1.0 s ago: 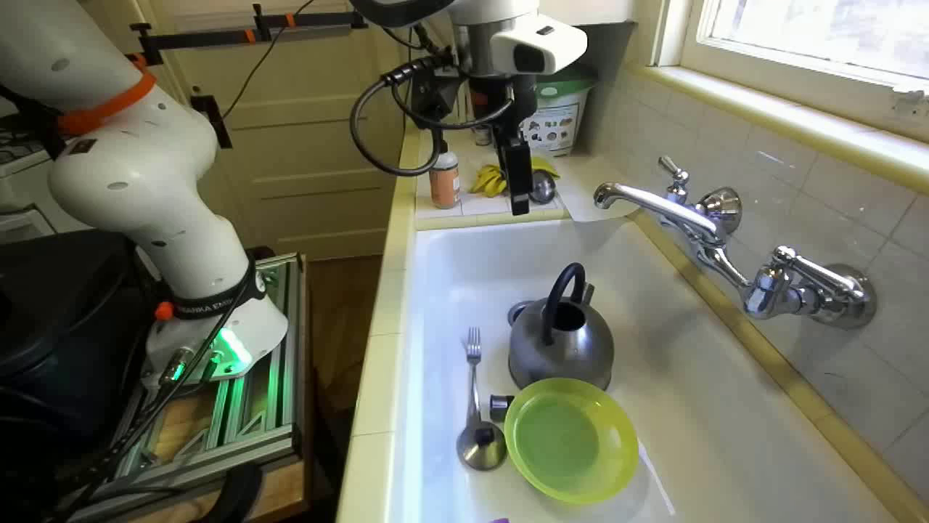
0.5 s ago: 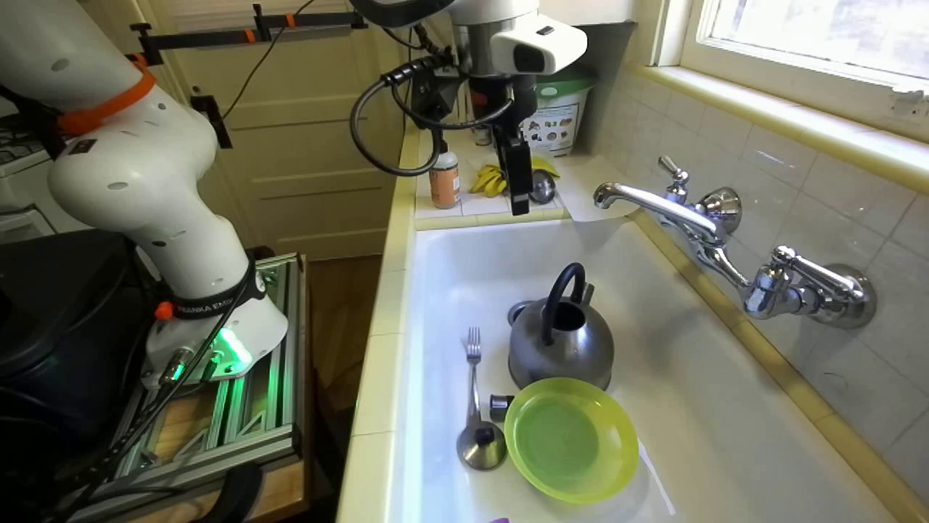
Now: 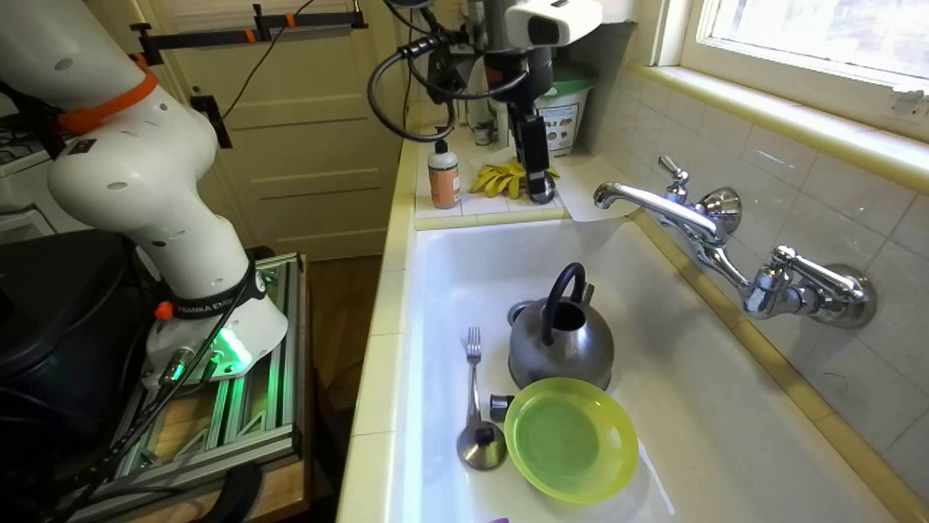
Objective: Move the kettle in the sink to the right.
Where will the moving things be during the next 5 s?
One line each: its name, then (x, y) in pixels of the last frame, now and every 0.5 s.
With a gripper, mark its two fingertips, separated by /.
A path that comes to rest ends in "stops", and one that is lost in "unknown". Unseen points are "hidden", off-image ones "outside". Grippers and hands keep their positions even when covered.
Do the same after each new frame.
gripper: (536, 194)/(524, 164) (588, 163)/(574, 137) (556, 171)/(548, 147) (547, 172)/(541, 148) (513, 199)/(520, 176) (500, 237)/(514, 220) (522, 245)/(525, 241) (527, 243)/(527, 243) (544, 259)/(545, 259) (559, 276)/(560, 275) (566, 279)/(566, 279)

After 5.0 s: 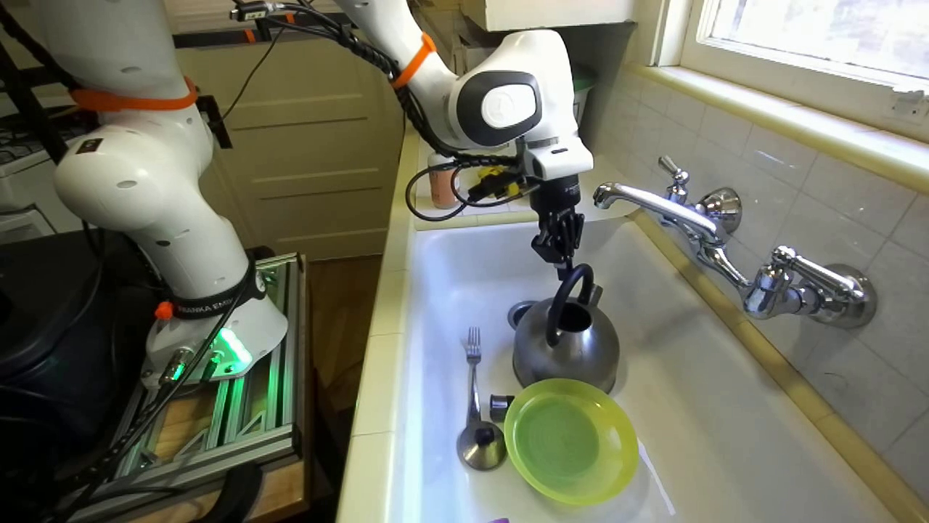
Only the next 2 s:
gripper: (566, 279)/(566, 279) (568, 281)/(569, 281) (564, 267)/(564, 267) (558, 255)/(558, 255) (540, 191)/(542, 187)

